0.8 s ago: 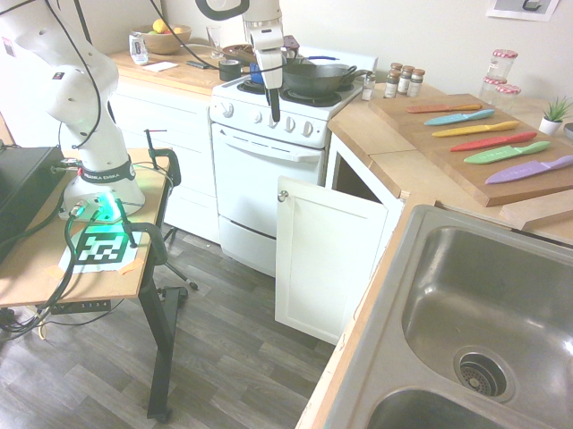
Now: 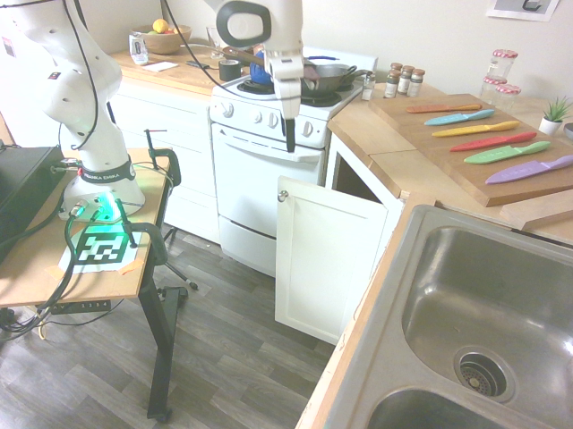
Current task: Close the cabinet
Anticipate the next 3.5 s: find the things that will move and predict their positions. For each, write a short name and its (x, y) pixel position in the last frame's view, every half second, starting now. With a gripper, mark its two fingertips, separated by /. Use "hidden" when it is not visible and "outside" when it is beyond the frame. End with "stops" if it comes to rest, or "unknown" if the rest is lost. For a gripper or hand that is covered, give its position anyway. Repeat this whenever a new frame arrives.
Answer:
gripper: (289, 146)/(286, 134) (300, 186)/(297, 171) (310, 211)/(308, 194) (314, 215)/(310, 198) (314, 215)/(310, 198) (311, 212)/(309, 202) (310, 208)/(309, 205) (309, 204)/(309, 204)

